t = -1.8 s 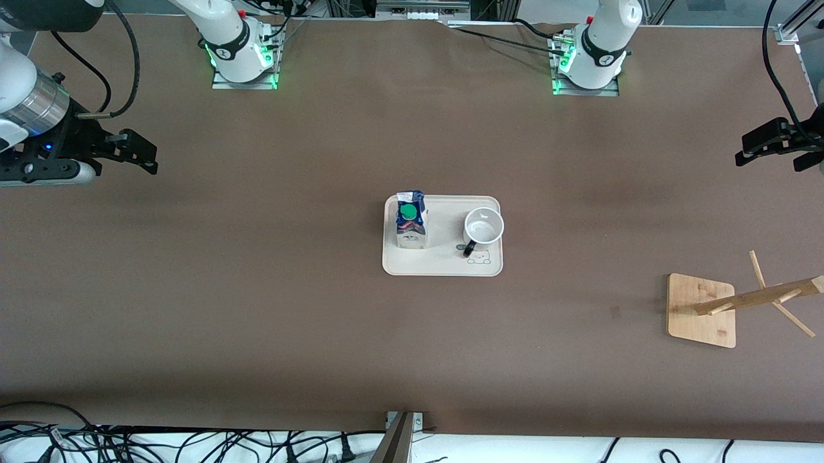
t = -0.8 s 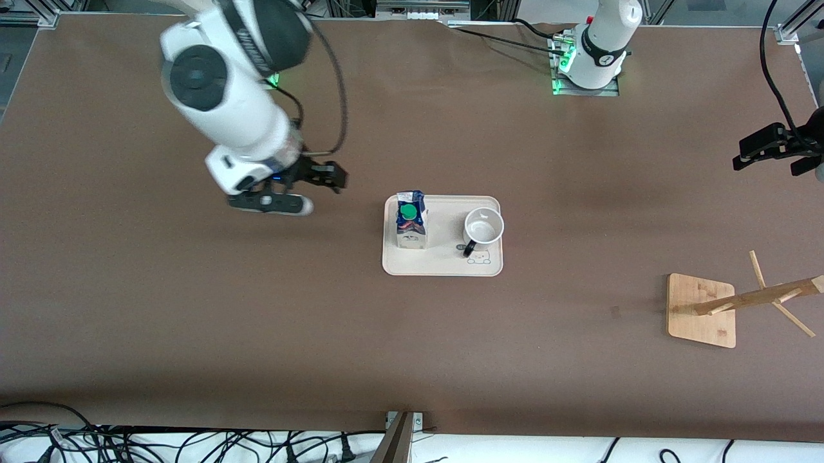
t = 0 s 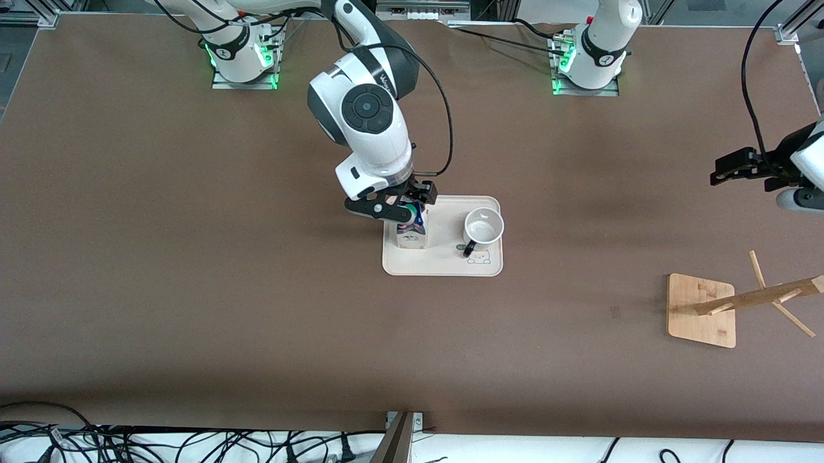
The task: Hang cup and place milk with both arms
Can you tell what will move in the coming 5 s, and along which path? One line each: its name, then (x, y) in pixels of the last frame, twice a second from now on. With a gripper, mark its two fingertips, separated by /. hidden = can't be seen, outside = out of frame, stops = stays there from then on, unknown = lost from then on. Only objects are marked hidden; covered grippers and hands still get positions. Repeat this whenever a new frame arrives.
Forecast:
blue and white milk carton: (411, 220) (395, 221) (380, 222) (312, 223) (232, 225) (212, 228) stops
robot's left gripper: (713, 180)/(764, 186) (710, 185)/(759, 190) (700, 183)/(748, 189) (681, 183)/(727, 192) (605, 169)/(647, 188) (505, 181)/(543, 200) (464, 201)/(498, 219) (446, 212)/(478, 229) (449, 214)/(481, 231) (449, 211)/(480, 227) (446, 208)/(477, 222)
robot's right gripper: (382, 194)/(421, 203) (392, 203)/(428, 211) (395, 209)/(410, 212) (306, 205)/(322, 206) (196, 218)/(212, 216) (194, 221)/(209, 220) (185, 224)/(215, 220) (151, 214)/(192, 210) (100, 185)/(148, 180) (87, 165)/(135, 161) (84, 170)/(134, 165)

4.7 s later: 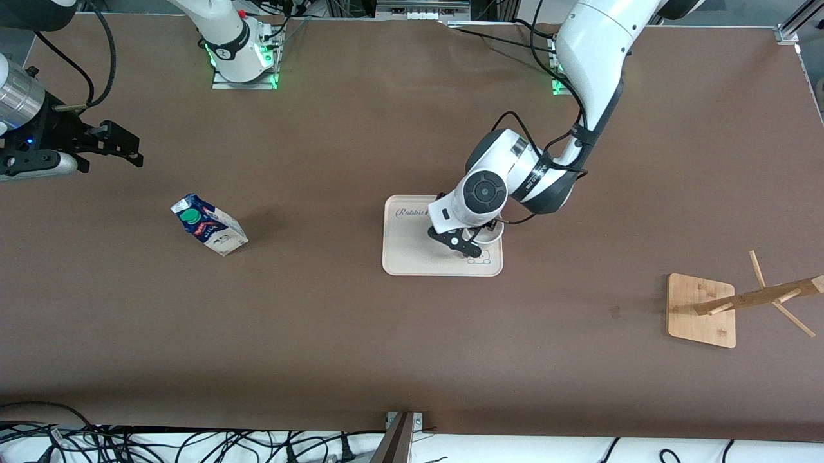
white smiley mug: (483, 229) (483, 229) (480, 223) (482, 227) (539, 249) (660, 283) (727, 291) (738, 280) (747, 276) (758, 275) (762, 305)
robot's left gripper: (446, 209)/(478, 223) (446, 208)/(476, 221) (454, 212)/(462, 214) (451, 218)/(454, 219) (513, 235)/(517, 236) (648, 272)/(652, 273) (706, 280)/(708, 280) (714, 276)/(716, 276) (726, 273)/(729, 272) (737, 272)/(740, 272) (739, 271)/(754, 271)

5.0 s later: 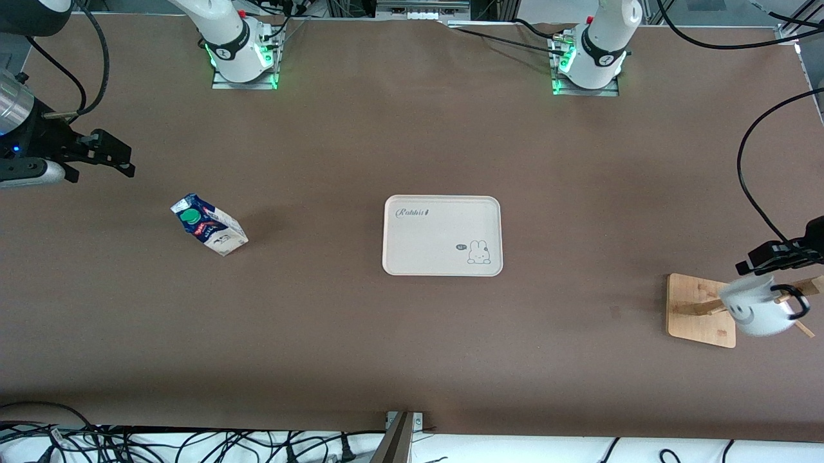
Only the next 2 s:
white smiley mug: (762, 305) (756, 289) (761, 306) (756, 297) (756, 298)
robot's left gripper: (739, 271)/(754, 271) (732, 238)/(769, 241) (735, 192)/(787, 196) (719, 186)/(773, 191) (712, 180)/(764, 186)

